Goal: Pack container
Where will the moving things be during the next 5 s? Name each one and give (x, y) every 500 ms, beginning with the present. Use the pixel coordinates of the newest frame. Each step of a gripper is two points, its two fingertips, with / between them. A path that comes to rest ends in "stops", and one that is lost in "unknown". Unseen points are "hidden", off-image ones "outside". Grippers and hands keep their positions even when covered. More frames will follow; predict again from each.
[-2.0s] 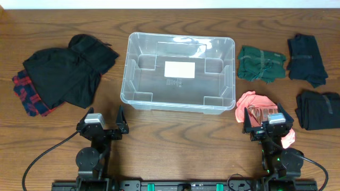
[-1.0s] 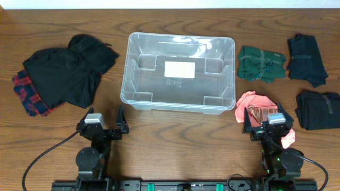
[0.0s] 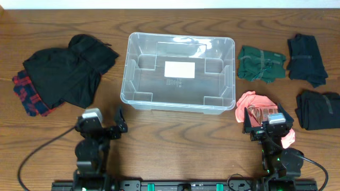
large black folded garment: (70, 71) (70, 71) (70, 71) (70, 71) (70, 71) (70, 71) (72, 68) (76, 61) (72, 59) (67, 55) (118, 41)
robot's left gripper: (91, 109)/(117, 105) (71, 82)/(101, 73) (69, 79)/(98, 68) (41, 104)/(58, 81) (36, 110)/(44, 86) (43, 109)/(50, 87) (55, 94)/(65, 74) (63, 82)/(63, 81) (60, 69)/(61, 69) (53, 43)/(54, 42) (112, 33)/(112, 33)

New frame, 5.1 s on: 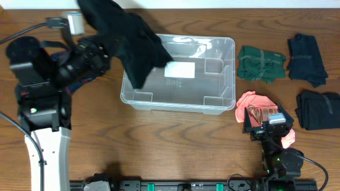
large black folded garment: (128, 38) (181, 58) (186, 58) (197, 65) (193, 67) (185, 67) (182, 71) (181, 73) (178, 74) stops
robot's left gripper: (124, 36)/(124, 36) (174, 51)/(174, 51) (182, 52)/(182, 52) (194, 59)/(194, 59) (185, 54)/(193, 61) (153, 61)/(165, 63) (146, 73)/(161, 76) (138, 77)/(153, 81) (141, 60)/(156, 64) (151, 44)/(166, 48) (158, 55)/(171, 61)

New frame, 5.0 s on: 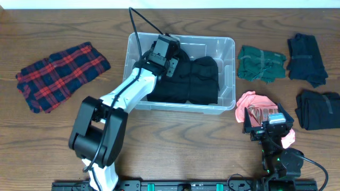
red and navy plaid shirt: (62, 77) (62, 77) (62, 77) (62, 77) (62, 77) (62, 77) (64, 76) (69, 72) (74, 69) (72, 62) (84, 45)
robot's left gripper: (158, 55)/(171, 61) (157, 63)/(169, 69) (149, 46)/(164, 52) (64, 60)/(82, 54) outside/(17, 74) (16, 104)/(34, 84) (17, 102)/(33, 85) (26, 98)/(41, 84) (44, 79)/(45, 78) (53, 69)/(53, 68) (25, 31)/(26, 30)

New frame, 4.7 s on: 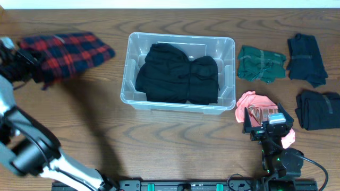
red and navy plaid shirt: (66, 57) (95, 37) (131, 34) (168, 53) (182, 61) (186, 59) (186, 66) (181, 74) (179, 75) stops
robot's left gripper: (41, 52)/(41, 51) (40, 22)/(40, 21) (114, 28)/(115, 27) (151, 46)/(152, 46) (167, 42)/(168, 42) (168, 36)/(169, 35) (174, 52)/(175, 51) (154, 57)/(172, 48) (135, 57)/(158, 54) (150, 55)/(156, 57) (151, 67)/(155, 68)

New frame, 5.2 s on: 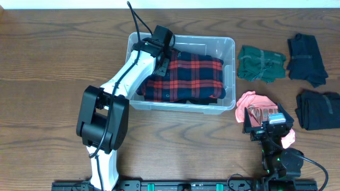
robot's left gripper: (151, 66)/(155, 67) (120, 48)/(147, 53) (55, 58)/(85, 52) (36, 65)/(67, 56) (26, 70)/(58, 62) stops
robot's right gripper: (246, 108)/(276, 104) (246, 108)/(276, 104) (246, 108)/(276, 104) (246, 108)/(276, 104) (246, 108)/(276, 104) (246, 108)/(276, 104) (246, 108)/(276, 104) (246, 108)/(277, 104) (249, 104)/(278, 102) (248, 69)/(277, 65) (256, 46)/(282, 45)

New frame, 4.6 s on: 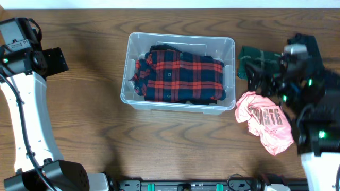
green folded garment: (261, 64) (261, 64) (261, 64) (261, 64) (261, 64) (261, 63) (245, 53) (225, 40) (191, 36) (157, 45) (155, 49)
robot's right gripper: (246, 62)/(275, 57) (263, 44)/(289, 45) (270, 46)/(289, 51) (270, 56)/(285, 66) (271, 61)/(286, 72) (270, 63)/(275, 67) (273, 55)/(274, 55) (273, 25)/(274, 25) (190, 34)/(191, 34) (169, 47)/(169, 47) (153, 44)/(171, 51)

